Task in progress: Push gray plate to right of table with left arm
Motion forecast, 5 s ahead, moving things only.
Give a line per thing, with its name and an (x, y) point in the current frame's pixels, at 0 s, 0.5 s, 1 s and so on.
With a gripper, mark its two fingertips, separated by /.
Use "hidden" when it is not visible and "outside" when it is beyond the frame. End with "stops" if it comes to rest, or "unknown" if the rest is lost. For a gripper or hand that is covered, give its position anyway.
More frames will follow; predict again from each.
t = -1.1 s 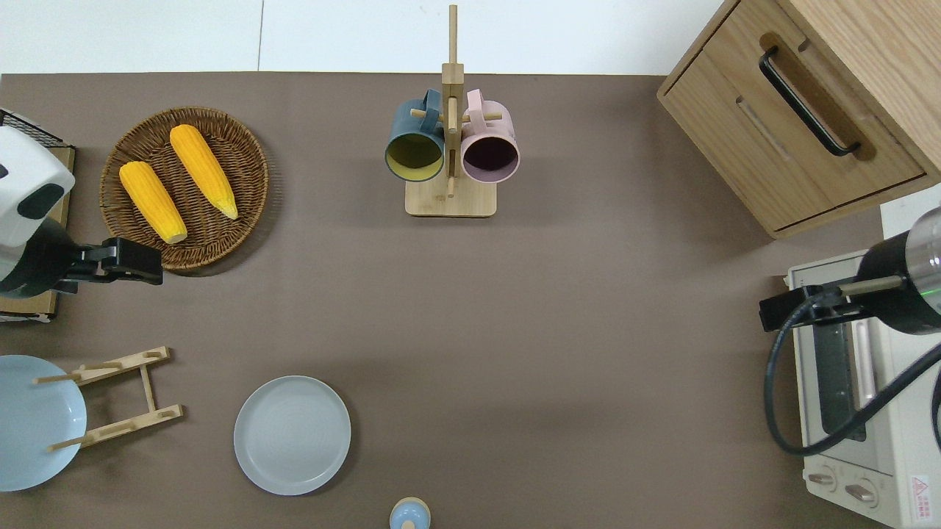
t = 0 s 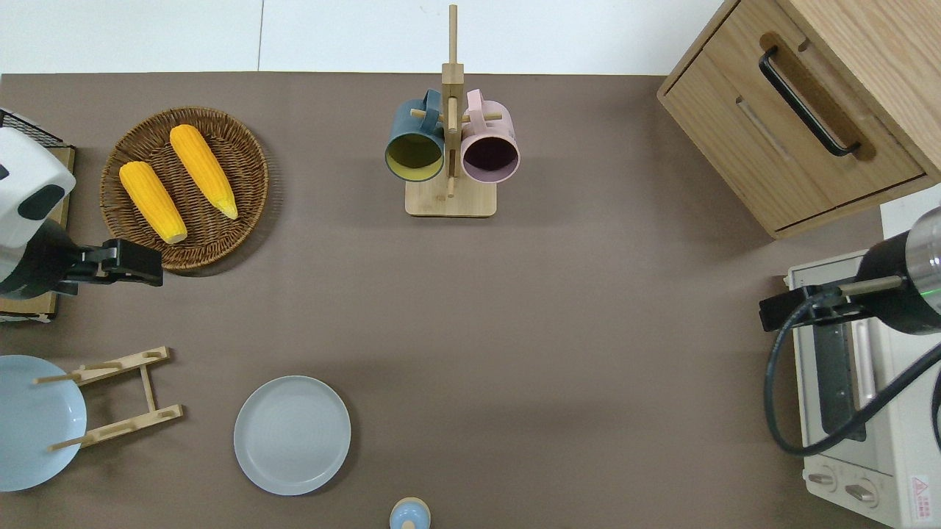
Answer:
gray plate: (293, 435) (293, 435) (293, 435) (293, 435) (293, 435) (293, 435) (293, 435) (291, 432) (289, 427) (288, 425) (317, 408)
robot's left gripper: (158, 278)/(78, 288) (158, 285)/(78, 294) (171, 320)/(96, 331) (194, 374)/(127, 385) (230, 412)/(171, 423) (248, 417)/(193, 426) (253, 424)/(202, 433) (240, 430)/(229, 432) (235, 431)/(235, 431) (236, 431)/(235, 431) (257, 423)/(257, 423)

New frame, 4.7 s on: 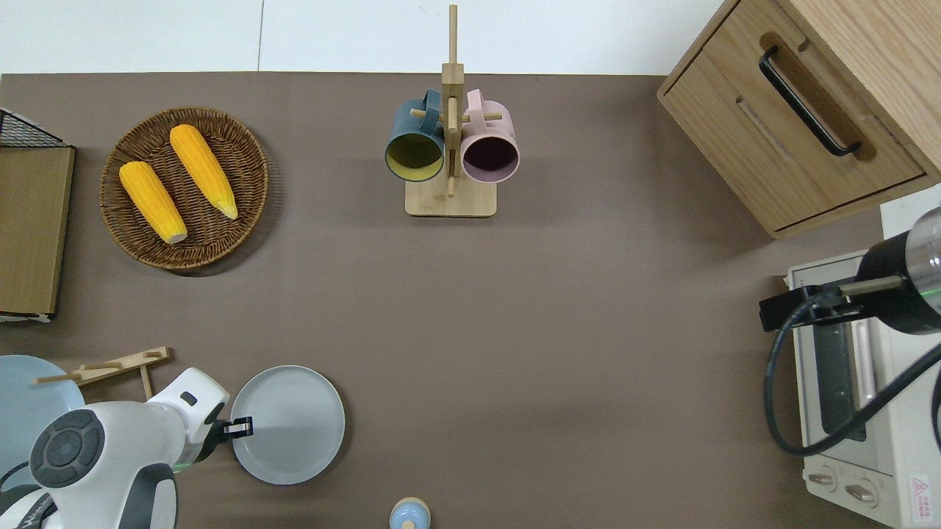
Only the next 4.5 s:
gray plate: (288, 425) (342, 394) (421, 374) (471, 363) (501, 357) (531, 352) (541, 350) stops
robot's left gripper: (237, 431)/(236, 431) (291, 410)/(291, 410) (363, 394)/(363, 394) (455, 390)/(454, 391) (495, 388)/(493, 389) (513, 359)/(474, 393) (440, 338)/(384, 362) (316, 314)/(246, 325) (256, 296)/(177, 304) (219, 294)/(137, 299)

